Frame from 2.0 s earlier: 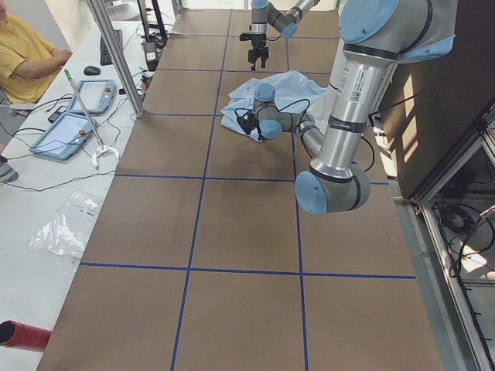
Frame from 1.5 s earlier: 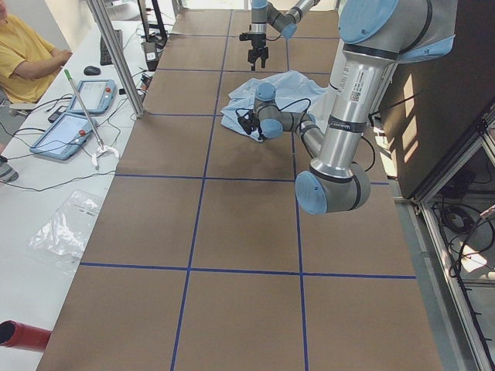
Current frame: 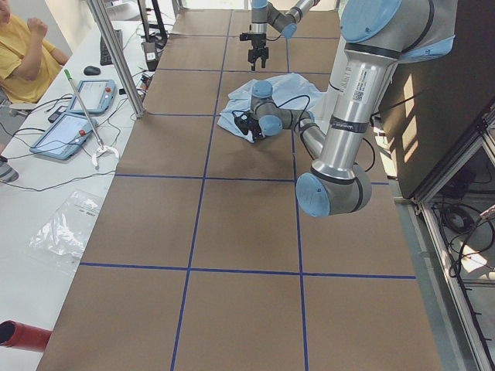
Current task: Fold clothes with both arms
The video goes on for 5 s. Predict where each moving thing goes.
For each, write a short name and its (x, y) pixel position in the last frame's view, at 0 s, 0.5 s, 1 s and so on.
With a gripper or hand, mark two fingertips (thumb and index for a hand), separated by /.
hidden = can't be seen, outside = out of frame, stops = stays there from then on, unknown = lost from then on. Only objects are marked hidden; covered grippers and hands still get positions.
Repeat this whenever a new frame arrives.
light blue shirt: (271, 106) (256, 114) (247, 120) (241, 125) (236, 129) stops
hand on the right: (31, 20)/(36, 19) (18, 18)/(21, 15) (12, 17)/(14, 12) (12, 16)/(13, 11) (11, 16)/(11, 10) (18, 16)/(20, 12) (27, 18)/(31, 14) (18, 16)/(20, 12) (10, 15)/(11, 10) stops
robot's left gripper: (254, 140)/(254, 140) (221, 143)/(221, 143) (182, 144)/(182, 144) (178, 149)/(175, 141) (188, 156)/(185, 147) (190, 161)/(187, 152) stops
robot's right gripper: (254, 71)/(263, 69) (254, 71)/(263, 69) (253, 72)/(262, 70) (246, 81)/(255, 78) (259, 102)/(262, 95) (261, 113)/(259, 103) (262, 114)/(259, 103) (265, 99)/(262, 88) (267, 92)/(265, 82) (273, 97)/(276, 90) (279, 102)/(288, 98)

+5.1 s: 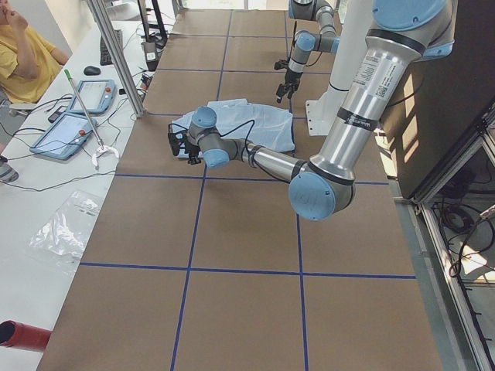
hand on the right: (9, 16)/(9, 11) (8, 16)/(9, 11) (8, 16)/(9, 11) (9, 16)/(11, 11) (13, 16)/(16, 11) (12, 15)/(16, 10) (10, 13)/(15, 7) (10, 12)/(15, 6) stops
robot's left gripper: (190, 163)/(187, 154) (191, 163)/(188, 153) (191, 163)/(188, 154) (191, 163)/(188, 154) (191, 163)/(188, 153) (191, 162)/(188, 153) (191, 162)/(188, 153) (193, 159)/(189, 150) (219, 148)/(213, 140) (262, 146)/(254, 139) (287, 149)/(278, 144)
robot's right gripper: (279, 103)/(288, 99) (279, 110)/(290, 106) (280, 111)/(290, 108) (280, 112)/(290, 108) (281, 112)/(289, 110) (282, 113)/(287, 111) (285, 112)/(285, 112) (286, 111)/(286, 110) (286, 107)/(286, 107) stops

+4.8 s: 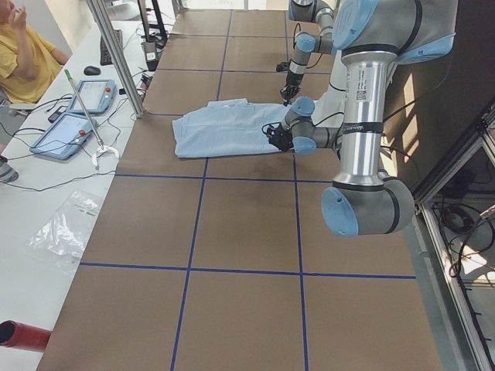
hand on the right: (13, 13)/(22, 6) (10, 12)/(15, 5) (9, 12)/(14, 5) (9, 12)/(13, 5) (12, 13)/(17, 6) (21, 16)/(28, 9) (30, 19)/(38, 13) (28, 19)/(33, 13) (29, 20)/(33, 15) (32, 22)/(37, 19) (33, 22)/(39, 19)
robot's left gripper: (278, 148)/(269, 143) (292, 149)/(283, 145) (296, 150)/(287, 146) (296, 147)/(289, 143) (292, 144)/(292, 144) (294, 126)/(294, 126) (290, 111)/(290, 111) (295, 107)/(295, 107) (295, 106)/(295, 106) (268, 106)/(268, 106) (240, 115)/(240, 115)
robot's right gripper: (285, 106)/(285, 106) (285, 106)/(285, 106) (285, 106)/(285, 106) (285, 105)/(285, 105) (285, 105)/(285, 105) (285, 98)/(285, 98) (283, 88)/(283, 88) (286, 80)/(286, 80) (283, 77)/(283, 77) (257, 79)/(257, 79) (233, 85)/(233, 85)

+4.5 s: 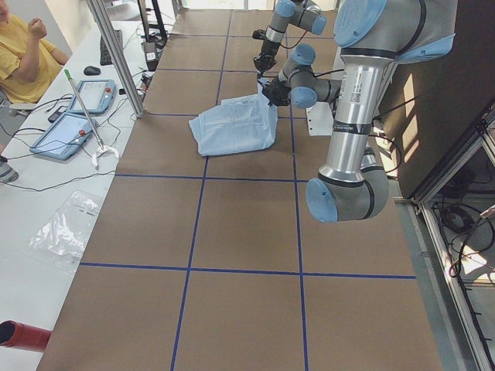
light blue shirt: (237, 124) (231, 126) (226, 127) (223, 127) stops
hand on the right: (32, 22)/(37, 19) (33, 22)/(39, 19) (33, 22)/(39, 19) (33, 22)/(39, 19) (33, 22)/(39, 19) (33, 22)/(39, 18) (35, 23)/(40, 19) (52, 33)/(58, 31) (69, 43)/(75, 43) stops
robot's left gripper: (268, 106)/(268, 106) (240, 115)/(240, 115) (221, 123)/(221, 123) (205, 134)/(205, 134) (198, 140)/(198, 140) (196, 151)/(192, 144) (194, 154)/(190, 145) (194, 167)/(193, 155) (188, 193)/(196, 174) (189, 224)/(203, 205) (191, 242)/(206, 221)
robot's right gripper: (258, 79)/(258, 79) (233, 85)/(233, 85) (213, 92)/(214, 92) (202, 98)/(202, 98) (197, 103)/(197, 103) (188, 104)/(195, 103) (184, 97)/(197, 94) (195, 78)/(204, 72) (214, 56)/(218, 48) (230, 36)/(231, 28) (240, 20)/(240, 13)

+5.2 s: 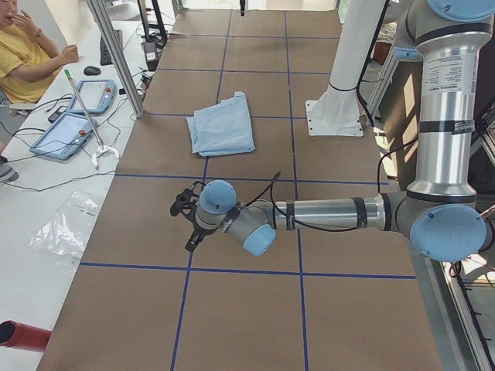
robot's left gripper: (193, 245)/(208, 224) (197, 255)/(210, 232) (208, 248)/(218, 224) (207, 238)/(218, 214) (208, 235)/(218, 211) (211, 231)/(222, 207) stops
robot's right gripper: (243, 17)/(243, 9) (247, 14)/(248, 7) (247, 15)/(247, 8) (248, 16)/(249, 10) (250, 17)/(251, 11) stops

